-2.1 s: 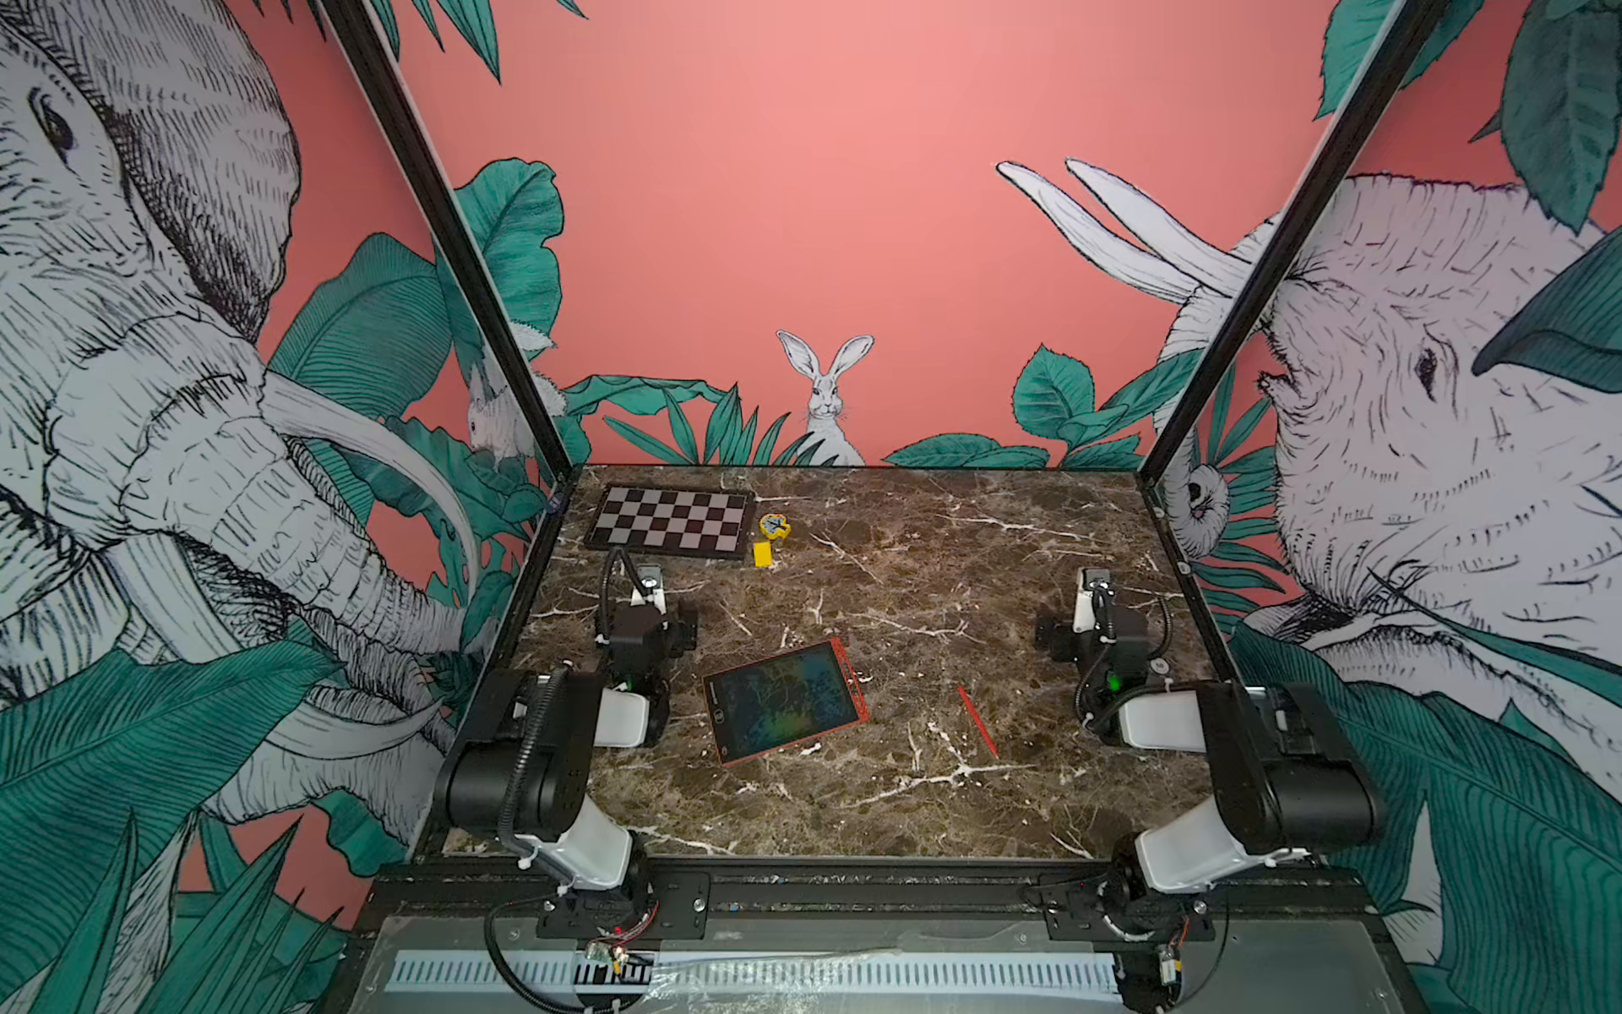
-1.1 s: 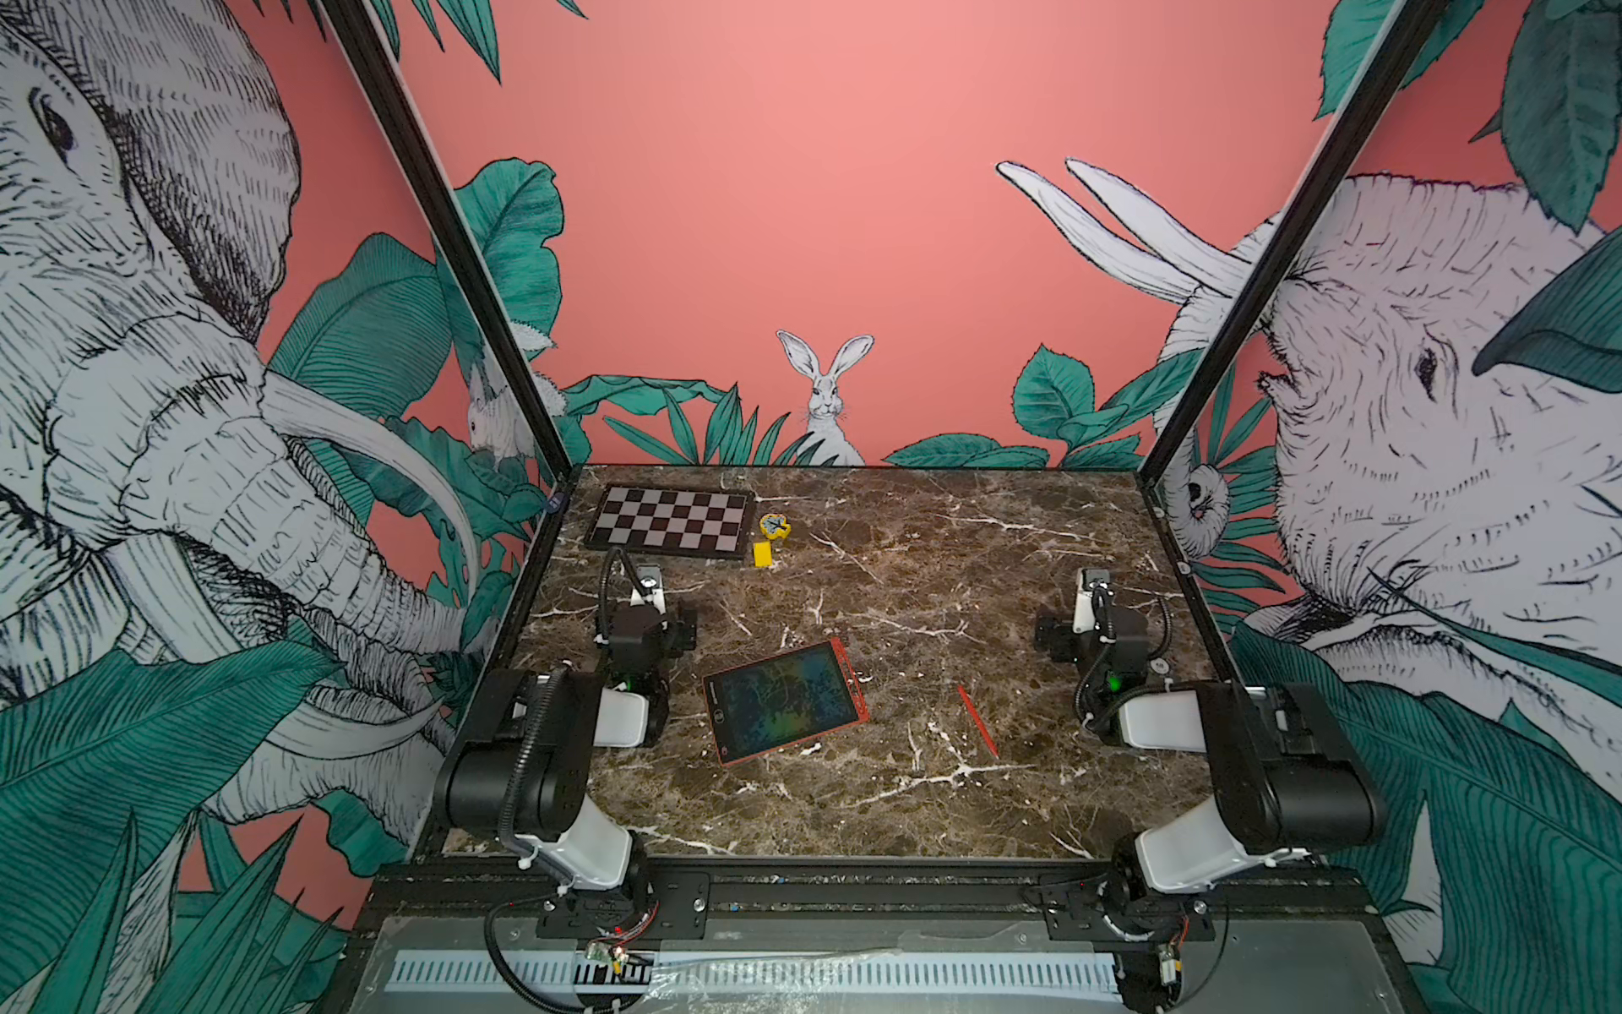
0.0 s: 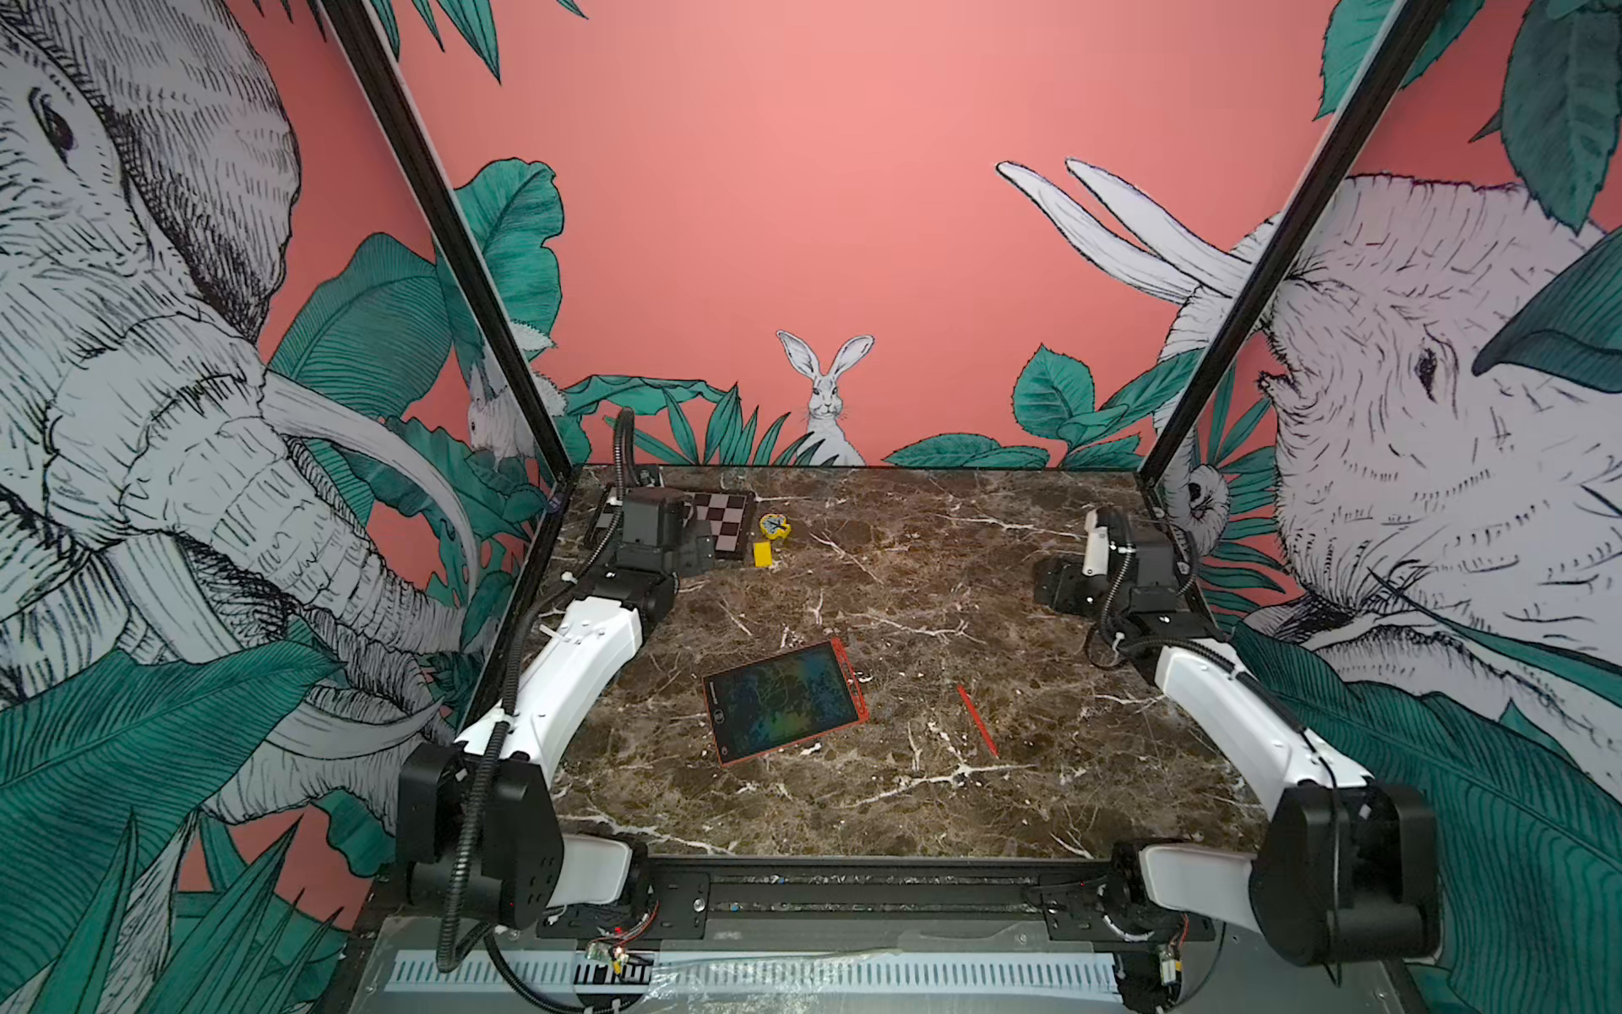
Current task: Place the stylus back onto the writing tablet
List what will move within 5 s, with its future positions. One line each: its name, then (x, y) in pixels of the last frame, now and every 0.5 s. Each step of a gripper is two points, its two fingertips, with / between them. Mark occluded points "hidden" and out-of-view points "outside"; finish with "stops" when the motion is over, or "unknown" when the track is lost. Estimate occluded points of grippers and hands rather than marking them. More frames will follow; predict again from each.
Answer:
red stylus: (978, 722) (978, 722) (978, 722) (978, 722) (979, 722) (966, 703) (937, 671) stops
left gripper: (712, 532)/(710, 565) (730, 583)/(729, 617) (726, 619)/(726, 652) (726, 643)/(729, 677) (727, 660)/(732, 698) (724, 667)/(732, 709) stops
right gripper: (1039, 601)/(1039, 568) (974, 673)/(971, 643) (964, 714)/(977, 697) (968, 720)/(987, 708) (972, 719)/(988, 710) (961, 697)/(972, 692) (932, 658)/(945, 653) (930, 656)/(944, 651) (927, 657)/(943, 651) (923, 668)/(943, 660) (925, 672)/(943, 665)

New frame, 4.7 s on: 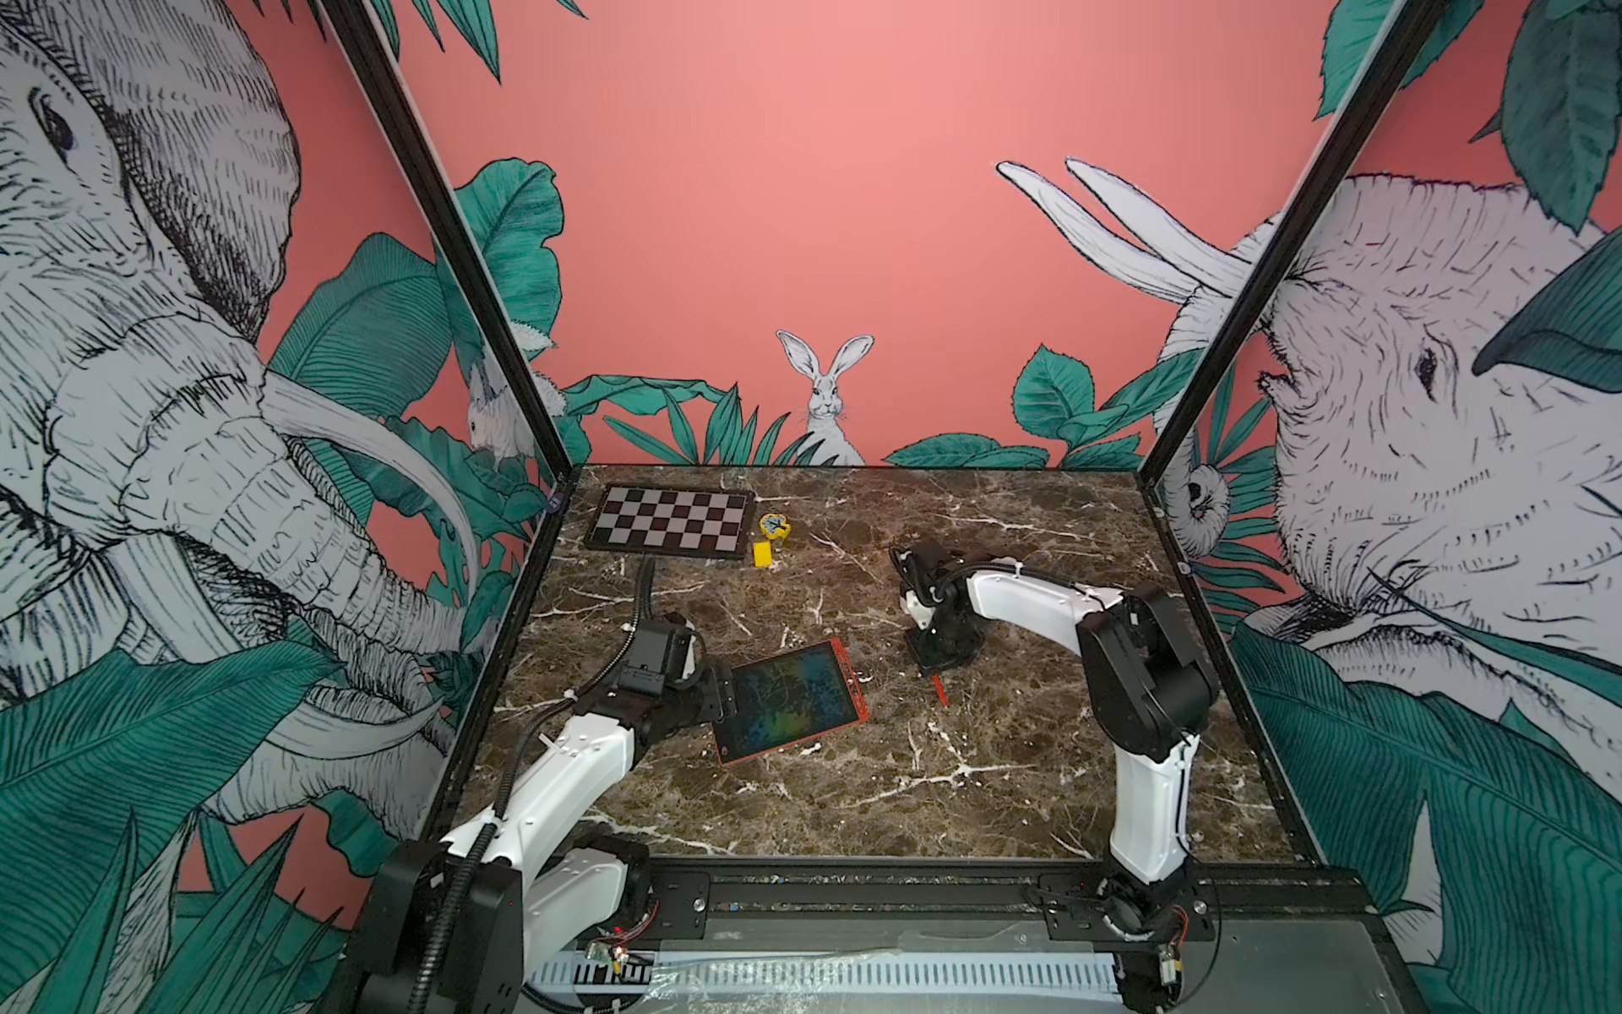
red stylus: (933, 669) (937, 669) (957, 651) (976, 634) (978, 634) (978, 634) (978, 634) (978, 631) hidden hidden hidden
right gripper: (922, 672)/(943, 664) (927, 672)/(943, 666) (910, 662)/(924, 655) (894, 650)/(906, 642) (929, 631)/(945, 628) (971, 611)/(996, 619) (967, 620)/(991, 627) (967, 625)/(985, 630) (967, 628)/(982, 630) (951, 631)/(966, 634) (914, 634)/(928, 635)

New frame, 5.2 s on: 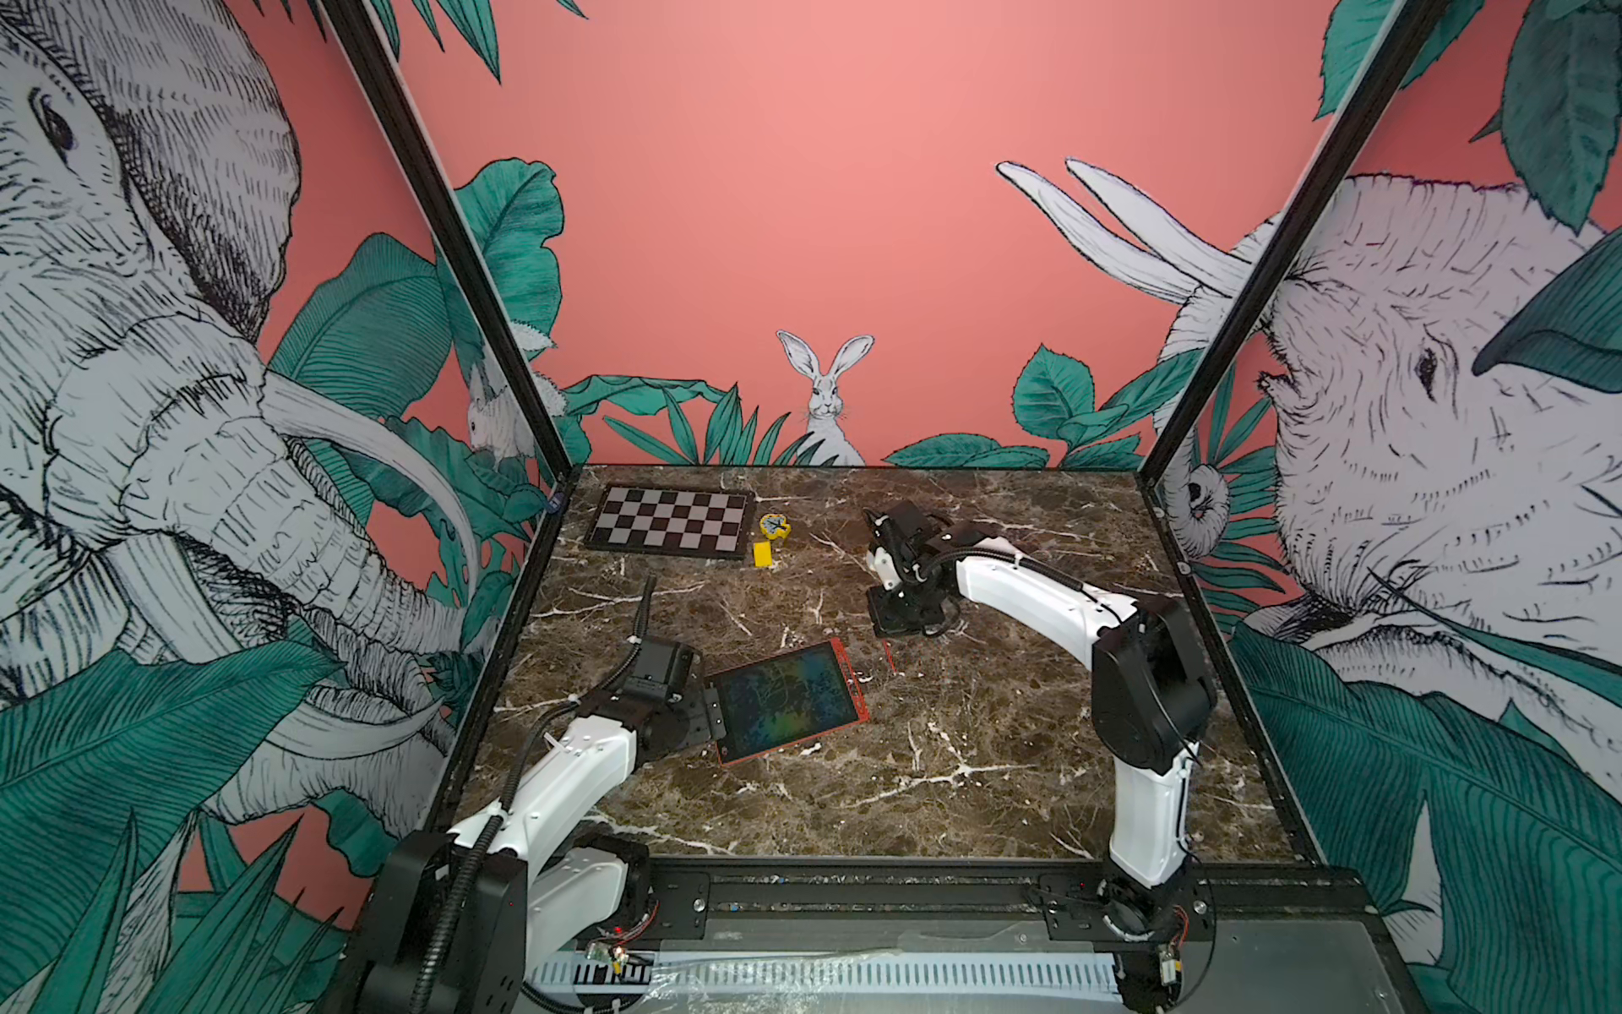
right gripper: (884, 634)/(897, 634) (848, 655)/(860, 653) stops

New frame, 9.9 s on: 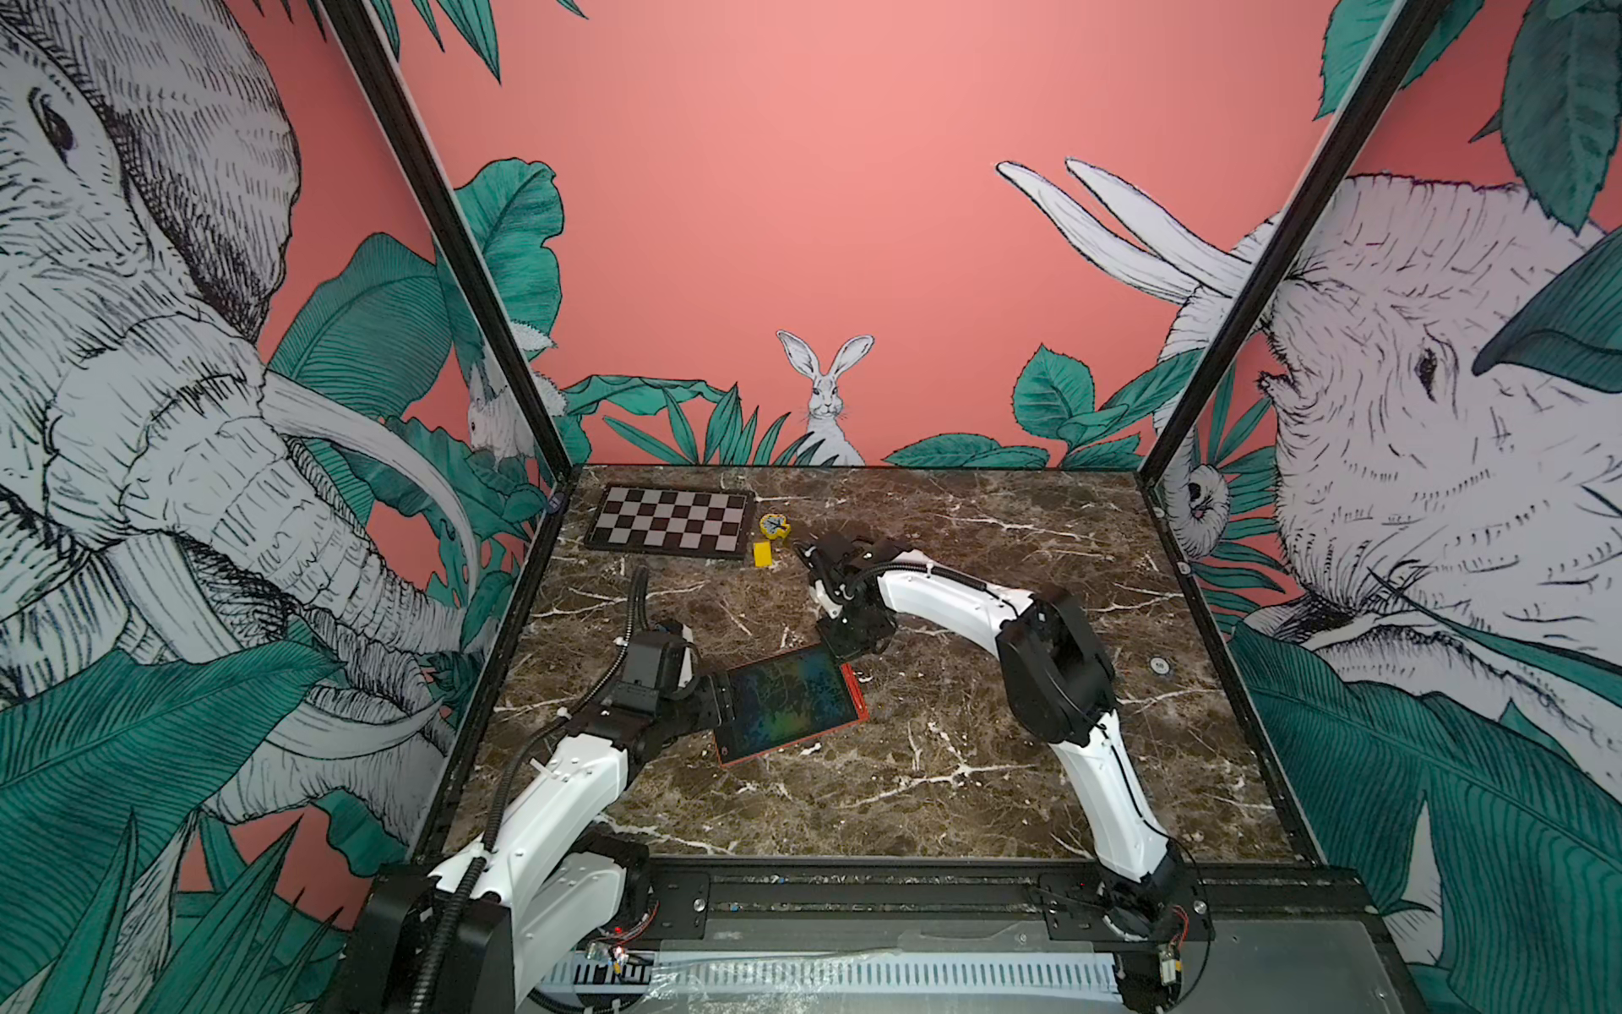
red stylus: (849, 677) (849, 677) (820, 697) (808, 705) (808, 705) hidden hidden (785, 655) stops
right gripper: (834, 662)/(847, 657) (834, 662)/(847, 657) (845, 663)/(857, 658) (847, 666)/(863, 664) (840, 683)/(860, 679) (828, 704)/(848, 694) (818, 712)/(838, 699) (799, 686)/(819, 676) (770, 647)/(790, 647) stops

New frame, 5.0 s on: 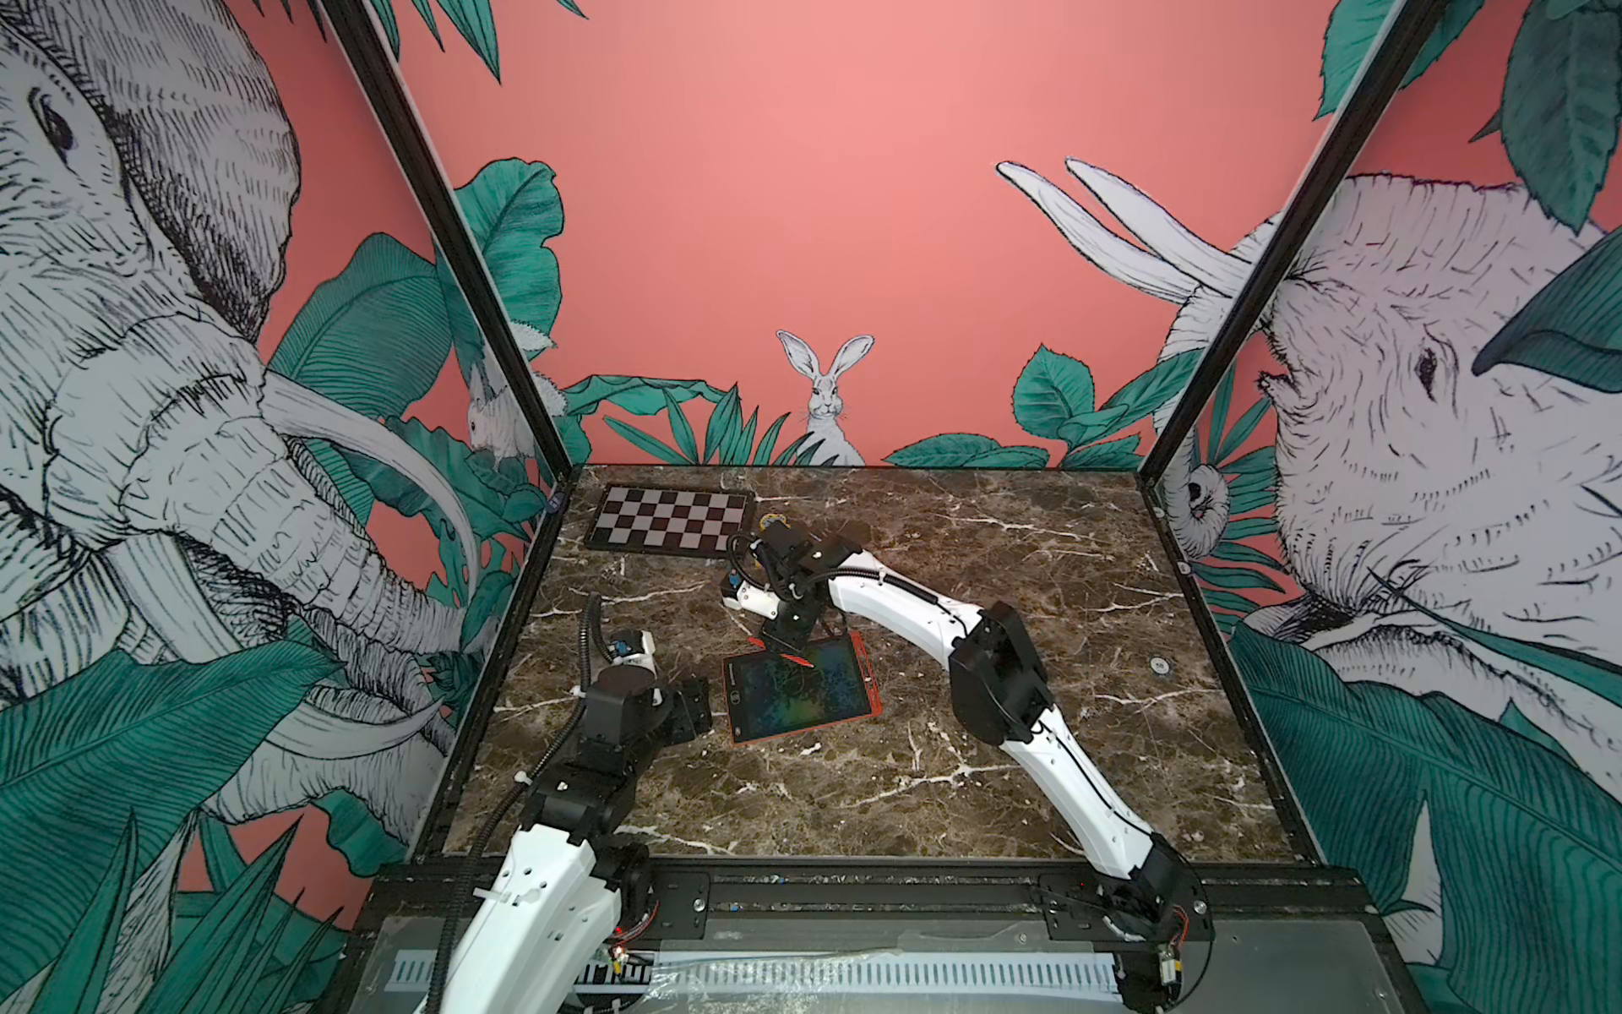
red stylus: (781, 651) (781, 651) (781, 651) (783, 649) (857, 641) (862, 659) (867, 668) stops
right gripper: (768, 649)/(786, 649) (770, 651)/(788, 649) (773, 651)/(788, 649) (775, 649)/(788, 646) (844, 611)/(857, 608) (857, 646)/(867, 644) (862, 655)/(872, 652) (866, 658)/(876, 655) (867, 656)/(877, 653) (865, 630)/(877, 628) (864, 626)/(877, 624)

